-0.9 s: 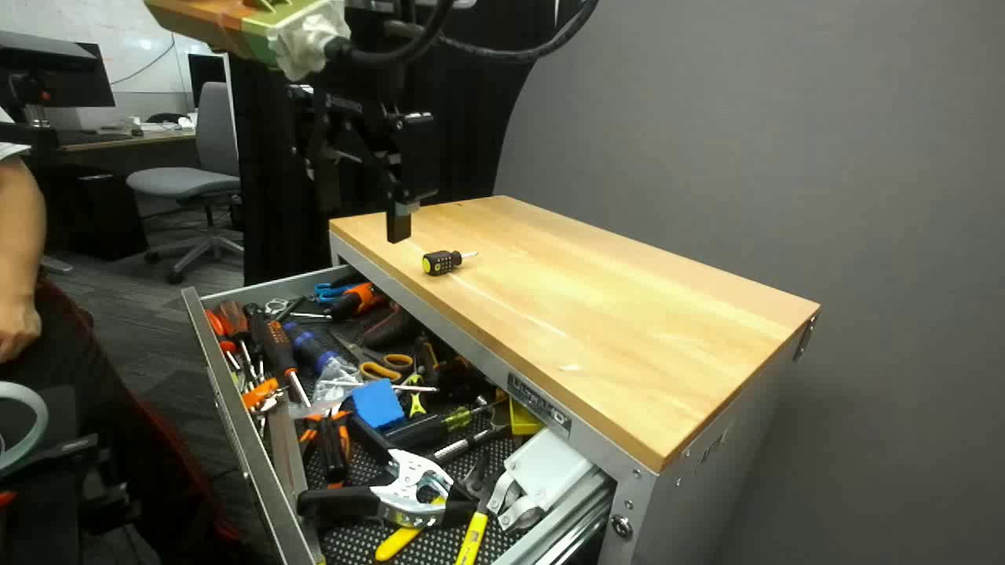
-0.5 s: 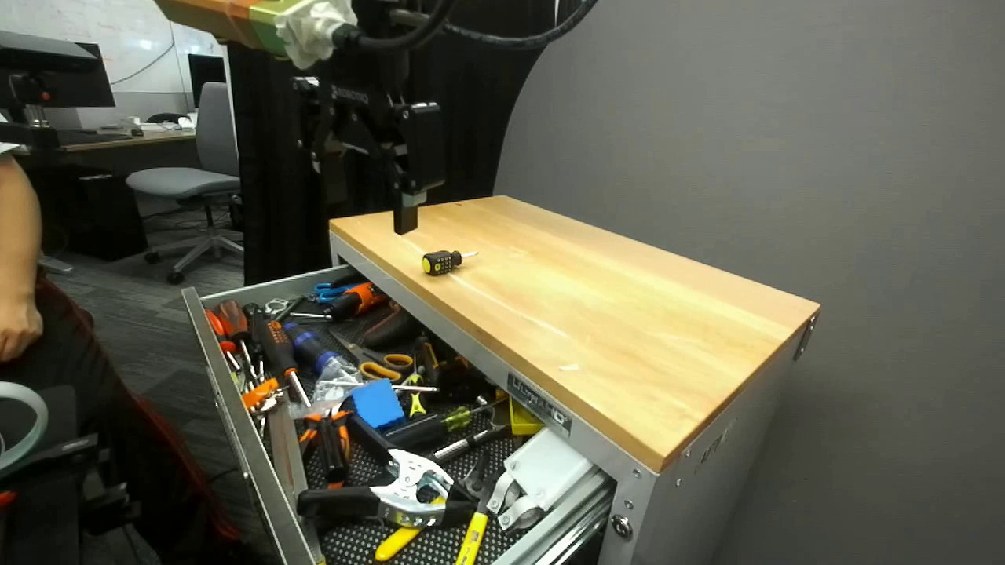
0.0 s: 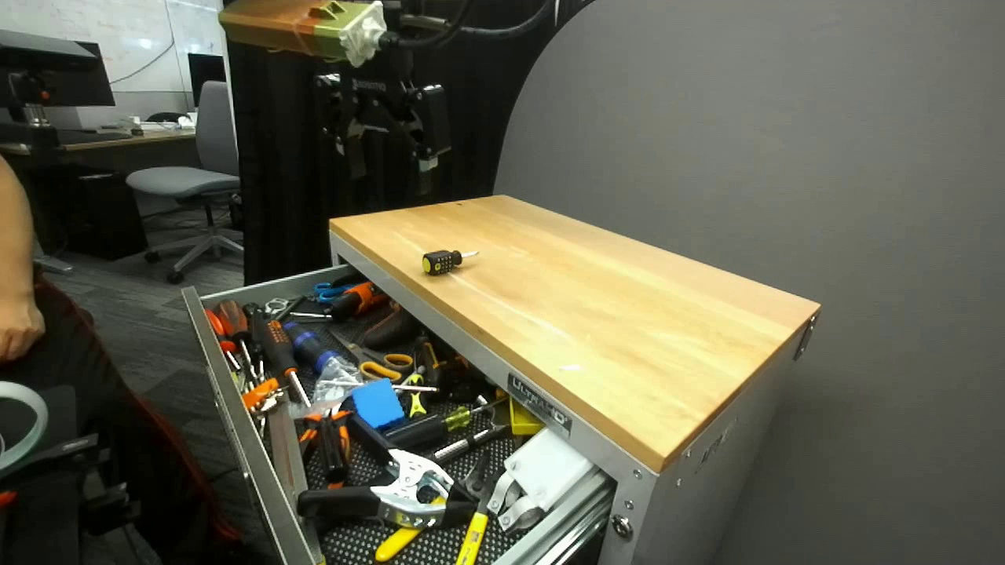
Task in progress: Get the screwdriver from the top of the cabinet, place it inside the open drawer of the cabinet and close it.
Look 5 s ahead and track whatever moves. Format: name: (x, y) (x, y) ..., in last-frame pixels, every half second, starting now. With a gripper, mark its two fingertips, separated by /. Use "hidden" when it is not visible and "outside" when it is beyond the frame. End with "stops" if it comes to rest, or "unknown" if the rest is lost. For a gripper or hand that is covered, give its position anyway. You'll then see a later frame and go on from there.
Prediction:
stubby black and yellow screwdriver: (446, 262) (446, 262) (446, 262) (446, 262) (448, 265) (452, 275) (435, 300) hidden hidden hidden hidden
gripper: (423, 193)/(361, 180) (453, 201)/(404, 196) (462, 243)/(418, 235) (456, 258)/(424, 251) (453, 261)/(438, 257) (463, 271)/(448, 267) (437, 299)/(421, 294) (365, 369)/(350, 361) (355, 399)/(335, 387) (367, 472)/(321, 421) outside/(243, 498)

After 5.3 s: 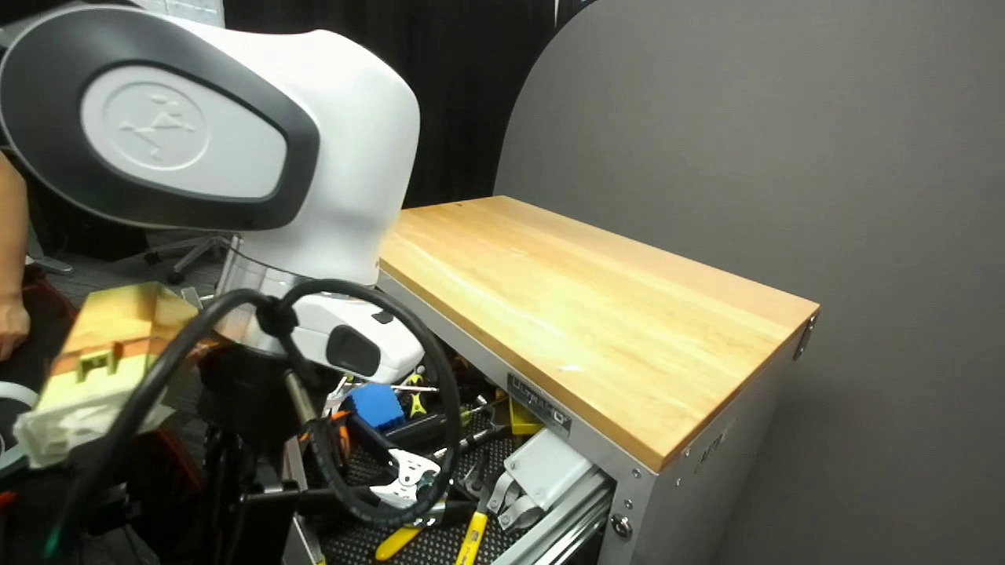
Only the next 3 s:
metal tool drawer: (389, 427) (394, 425) (422, 422) (446, 412) (465, 402) stops
gripper: outside/(209, 523) outside/(248, 550) (325, 521)/(324, 516) (407, 448)/(404, 444) (460, 384)/(456, 381) (469, 279)/(464, 277) (389, 185)/(353, 183)

